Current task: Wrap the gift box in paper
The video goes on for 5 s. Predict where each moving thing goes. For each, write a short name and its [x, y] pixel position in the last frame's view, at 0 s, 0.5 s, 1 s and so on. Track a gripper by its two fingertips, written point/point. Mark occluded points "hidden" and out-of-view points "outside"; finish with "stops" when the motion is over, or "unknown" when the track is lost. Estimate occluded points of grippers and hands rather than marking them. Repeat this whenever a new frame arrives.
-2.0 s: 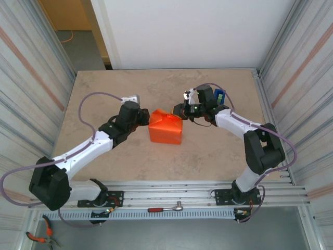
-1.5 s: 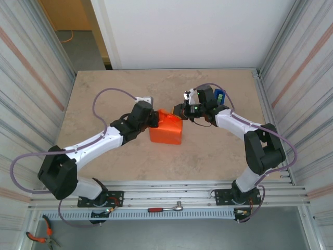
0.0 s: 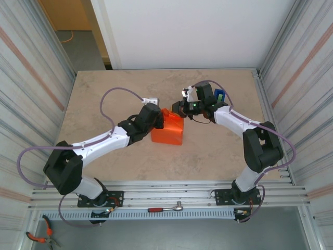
gift box wrapped in orange paper: [168, 128] [168, 128] [167, 129] [167, 129] [167, 129] [167, 130] [168, 131] [168, 131] [169, 134] stops
robot's left gripper: [158, 115]/[161, 116] [158, 115]/[161, 116] [158, 116]/[162, 116] [149, 87]/[153, 86] [161, 103]/[163, 103] [164, 111]/[166, 111] [164, 114]/[165, 114] [161, 116]/[163, 116] [161, 119]/[163, 119] [159, 118]/[161, 119] [159, 123]/[161, 124]
robot's right gripper: [169, 110]/[169, 111] [168, 113]/[168, 113] [170, 117]/[170, 117] stops

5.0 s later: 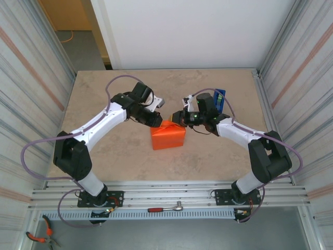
robot's left gripper: [159, 123]/[161, 124] [160, 126]/[161, 127] [159, 126]/[161, 127] [159, 126]/[161, 126] [164, 126]/[166, 126] [163, 132]/[164, 133] [163, 132]/[165, 133] [160, 129]/[165, 131] [146, 108]/[162, 117] [152, 111]/[158, 115] [162, 122]/[165, 125]
robot's right gripper: [170, 119]/[170, 119] [170, 117]/[170, 117] [165, 115]/[165, 116] [166, 126]/[166, 126] [166, 126]/[166, 126] [166, 125]/[166, 126] [166, 124]/[167, 124] [168, 131]/[168, 131] stops

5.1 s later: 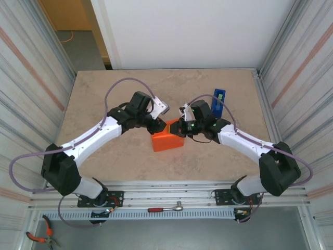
robot's right gripper: [168, 131]/[168, 131] [168, 131]/[168, 131] [168, 130]/[169, 130] [190, 103]/[191, 105] [222, 102]/[225, 110] [222, 100]/[224, 105] [219, 102]/[221, 106] [219, 103]/[220, 106] [219, 105]/[219, 105] [220, 104]/[220, 104] [222, 100]/[222, 100]

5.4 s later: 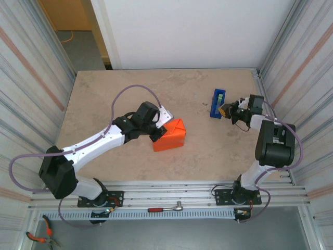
piece of clear tape: [218, 109] [217, 111] [217, 114] [217, 118] [214, 117] [198, 117] [179, 121] [173, 126] [171, 128] [170, 130] [170, 130]
robot's right gripper: [219, 108]/[219, 108] [218, 112]/[218, 113] [218, 114]/[218, 114] [217, 114]/[217, 114] [216, 119]/[216, 119] [197, 110]/[197, 110] [177, 123]/[177, 123] [172, 126]/[172, 126] [171, 127]/[171, 127] [170, 130]/[170, 130] [170, 131]/[171, 131]

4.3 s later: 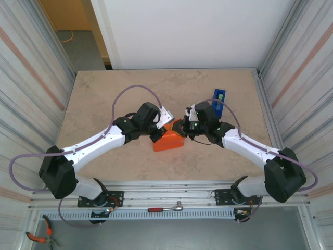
robot's left gripper: [164, 128]/[165, 130] [164, 128]/[165, 130] [164, 129]/[166, 131] [160, 119]/[168, 124] [160, 120]/[169, 125] [159, 122]/[168, 127] [154, 117]/[167, 126] [151, 111]/[164, 124] [162, 124]/[165, 128] [166, 128]/[168, 131] [166, 131]/[167, 132]

